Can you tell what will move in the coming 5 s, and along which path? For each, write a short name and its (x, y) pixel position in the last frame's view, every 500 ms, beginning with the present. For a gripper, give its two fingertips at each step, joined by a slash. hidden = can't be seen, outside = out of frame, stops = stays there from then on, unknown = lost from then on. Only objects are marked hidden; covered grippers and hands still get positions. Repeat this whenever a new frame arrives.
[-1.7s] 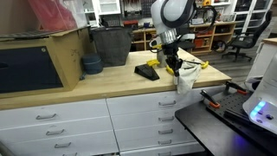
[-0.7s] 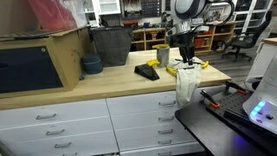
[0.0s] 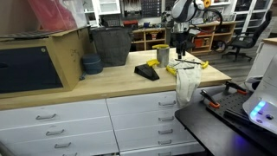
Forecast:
gripper: (184, 56)/(180, 59) (184, 59)/(175, 62) (182, 56)/(172, 61) (179, 57)/(168, 61) (181, 58)/(169, 62) (192, 66)/(180, 69) (192, 69)/(180, 69) (188, 67)/(179, 66) (178, 69)/(171, 67) (174, 68)/(168, 66) (178, 68)/(172, 66)

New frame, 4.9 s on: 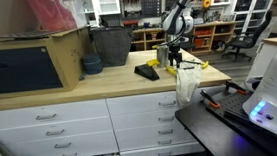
yellow T-handle hex key: (177, 70) (177, 70) (177, 70) (177, 70) (177, 70) (176, 66) (176, 62) (178, 64) (181, 74) stops
gripper: (178, 68)/(172, 66) (179, 70)/(173, 68) (178, 71)/(172, 69) (175, 71)/(172, 70) (174, 70)/(173, 70) (173, 66)/(172, 66) (173, 60)/(172, 60) (177, 62)/(175, 62) (186, 66)/(184, 65) (188, 65)/(182, 65) (185, 65)/(174, 65)

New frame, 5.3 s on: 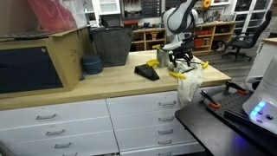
yellow T-handle hex key: (181, 74) (181, 74) (181, 74) (181, 74) (181, 74) (181, 74) (183, 75) (183, 74) (181, 70) (178, 65) (173, 66)
gripper: (188, 67)/(176, 67) (190, 71)/(177, 72) (190, 73)/(178, 74) (190, 74)/(178, 75) (190, 73)/(178, 74) (188, 75)/(177, 75) (184, 76)/(179, 76) (183, 77)/(180, 77) (181, 70)/(178, 70) (179, 65)/(176, 65) (171, 67)/(168, 67)

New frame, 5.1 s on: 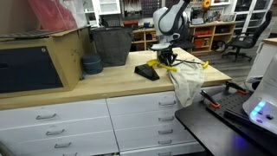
yellow T-handle hex key: (171, 66) (175, 67) (179, 68) (184, 72) stops
gripper: (170, 68)/(168, 68) (174, 68)/(171, 68) (179, 69)/(176, 70) (187, 67)/(185, 69) (193, 64)/(187, 68) (198, 69)/(185, 74) (196, 70)/(183, 74) (195, 69)/(182, 72) (196, 69)/(183, 73) (198, 68)/(185, 73) (196, 70)/(183, 75)

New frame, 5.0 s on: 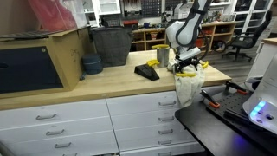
yellow T-handle hex key: (185, 73) (185, 73) (187, 73) (190, 73) (191, 73) (191, 73) (191, 73) (191, 71) (193, 68) (187, 58) (178, 49)
gripper: (196, 70)/(183, 75) (194, 69)/(182, 73) (197, 68)/(186, 74) (200, 69)/(189, 75) (200, 72)/(189, 76) (198, 72)/(186, 75) (191, 74)/(186, 75) (188, 75)/(186, 75) (192, 69)/(190, 69) (188, 58)/(186, 58) (179, 49)/(177, 48)

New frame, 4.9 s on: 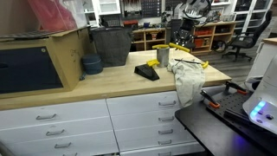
yellow T-handle hex key: (179, 50) (174, 45) (170, 40) (166, 36) (165, 37) (163, 36) (164, 36) (167, 36) (166, 39) (165, 42) (166, 45)
gripper: (180, 50)/(178, 50) (174, 45)/(172, 44) (171, 39)/(168, 38) (167, 36)/(165, 35) (165, 38)/(163, 37) (162, 36)/(160, 35) (163, 35)/(161, 34) (167, 36)/(165, 35) (167, 39)/(165, 38) (165, 43)/(164, 42) (166, 45)/(165, 44)

